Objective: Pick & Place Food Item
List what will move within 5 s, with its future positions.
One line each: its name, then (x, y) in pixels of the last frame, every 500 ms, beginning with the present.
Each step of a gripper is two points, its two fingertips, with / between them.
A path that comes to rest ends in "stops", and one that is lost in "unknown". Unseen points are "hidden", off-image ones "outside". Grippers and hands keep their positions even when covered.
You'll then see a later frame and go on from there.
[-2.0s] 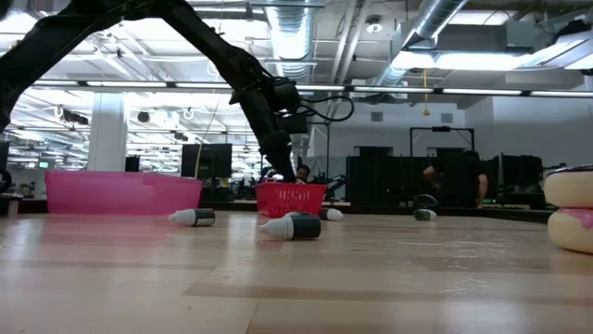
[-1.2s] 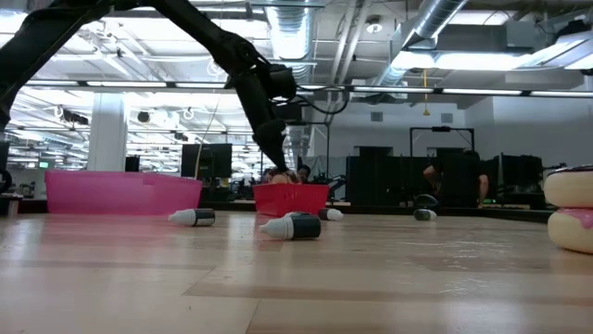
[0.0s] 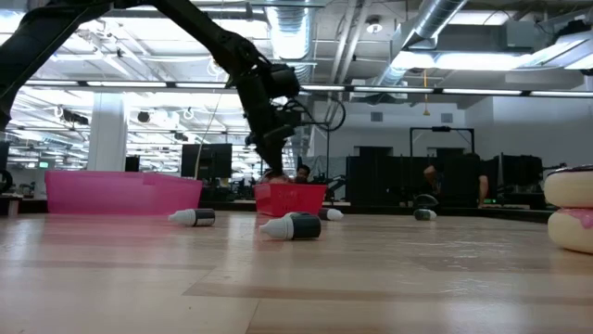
tan toy pastry: (277, 186) (272, 191) (272, 191) (272, 191) (276, 192) (286, 194) hidden hidden hidden hidden hidden
robot's left gripper: (279, 174)/(280, 174) (277, 177)/(281, 178) (280, 152)/(286, 149) (291, 162)/(295, 160) (297, 177)/(299, 178) (291, 187)/(293, 188) (282, 178)/(284, 178) (278, 180)/(279, 181) (273, 184)/(272, 186) (265, 189)/(264, 192) (274, 163)/(274, 165)

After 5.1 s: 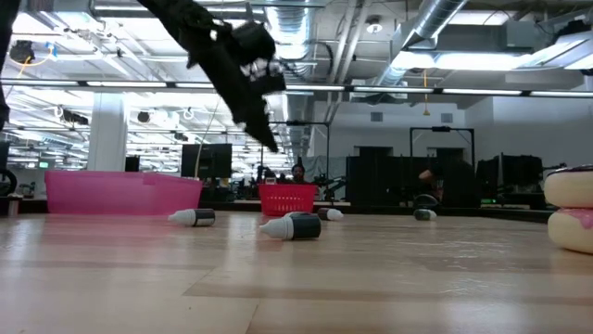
chocolate-frosted donut: (578, 186) (578, 186) (578, 186) (578, 186) (579, 186) (580, 186) (578, 186) (575, 188) (573, 188) (570, 179) (555, 132)
robot's left gripper: (277, 149)/(278, 150) (299, 58)/(301, 52) outside outside outside outside outside stops
robot's right gripper: outside outside (578, 55)/outside outside outside outside outside outside outside outside (571, 142)/(582, 147)

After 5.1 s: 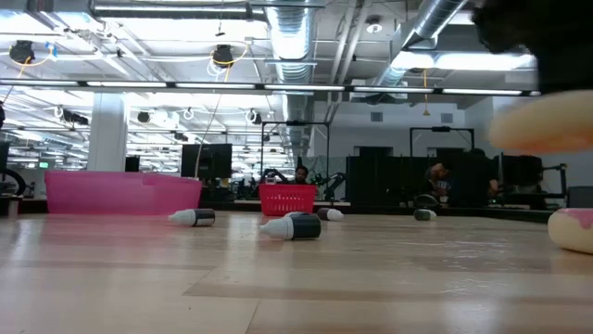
chocolate-frosted donut: (552, 122) (388, 108) (324, 122) (296, 148) (292, 164) (289, 180) (287, 191) (287, 191) (288, 191) (290, 189) (292, 187)
robot's left gripper: outside outside (215, 9)/(216, 0) (217, 22)/(219, 16) (223, 23)/(226, 16) (227, 28)/(231, 22) stops
robot's right gripper: (540, 129)/(552, 136) (378, 110)/(390, 117) (324, 125)/(334, 131) (297, 150)/(306, 153) (295, 168)/(303, 171) (293, 173)/(301, 176) (290, 186)/(299, 189) (288, 184)/(298, 187) (289, 184)/(303, 189) (290, 185)/(301, 189) (289, 176)/(299, 180)

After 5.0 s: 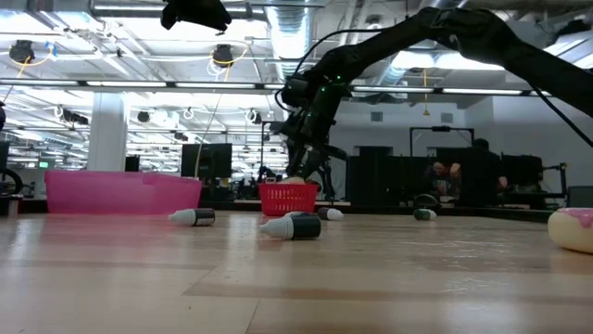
robot's left gripper: (227, 30)/(231, 25) (226, 31)/(230, 26) (208, 32)/(211, 26) (187, 17)/(189, 11) outside outside outside outside stops
robot's right gripper: (289, 176)/(299, 180) (287, 172)/(298, 176) (307, 141)/(316, 144) (347, 63)/(354, 71) (473, 67)/(476, 84) outside/(591, 116) outside outside outside outside outside

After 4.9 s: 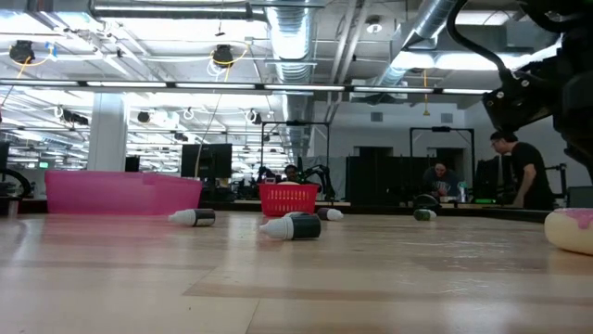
pink-frosted donut: (577, 231) (577, 231) (577, 231) (574, 228) (556, 201) (487, 143) (386, 135) (304, 132) (297, 155) (290, 169) (288, 174)
robot's right gripper: outside outside outside outside (586, 211)/(586, 213) (459, 139)/(466, 147) (341, 113)/(351, 120) (294, 134)/(304, 138) (288, 161)/(297, 162) (291, 169)/(300, 170) (291, 177)/(301, 177)

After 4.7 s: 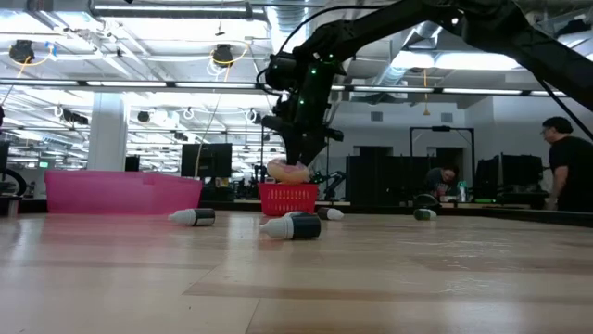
robot's left gripper: outside outside outside outside outside outside (190, 6)/outside (190, 6)/outside (193, 1)/outside (184, 14)/(188, 8) (186, 12)/(189, 5)
robot's right gripper: (290, 170)/(300, 171) (289, 176)/(299, 176) (289, 175)/(299, 175) (290, 176)/(303, 176) (285, 175)/(303, 175) (288, 165)/(305, 166) (309, 166)/(325, 164) (312, 174)/(327, 172) (313, 159)/(329, 159) (270, 128)/(276, 130) (289, 183)/(289, 183)

